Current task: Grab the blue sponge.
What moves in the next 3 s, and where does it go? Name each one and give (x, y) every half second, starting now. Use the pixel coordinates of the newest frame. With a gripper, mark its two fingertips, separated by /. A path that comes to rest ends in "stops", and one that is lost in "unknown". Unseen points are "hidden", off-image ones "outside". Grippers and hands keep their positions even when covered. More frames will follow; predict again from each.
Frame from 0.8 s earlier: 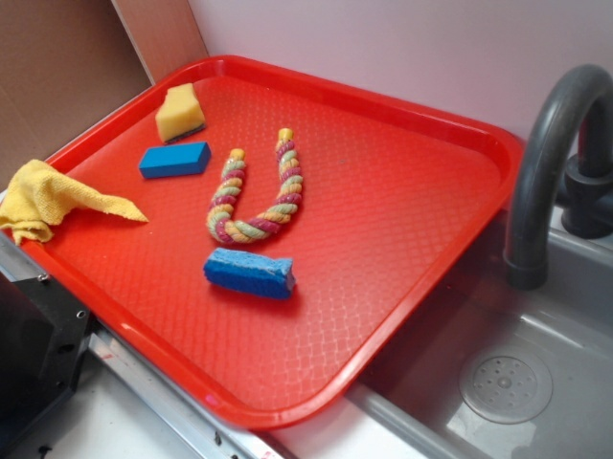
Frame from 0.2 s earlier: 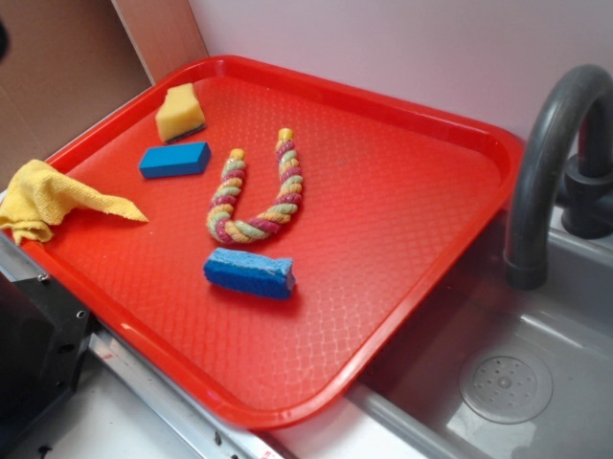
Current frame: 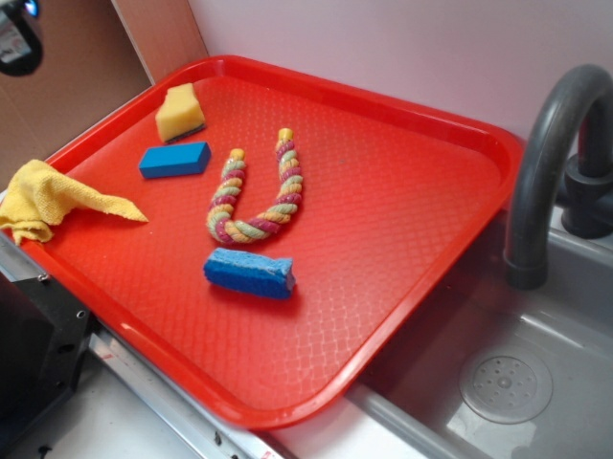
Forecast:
blue sponge: (249, 273) (249, 273) (249, 273) (249, 273) (257, 266) (266, 256) (272, 251)
robot's right gripper: (43, 26)/(46, 60) (154, 70)/(109, 123) (231, 145)/(182, 198) (274, 216)/(222, 269) (291, 259)/(243, 313) (304, 277)/(263, 323) (279, 232)/(259, 264)

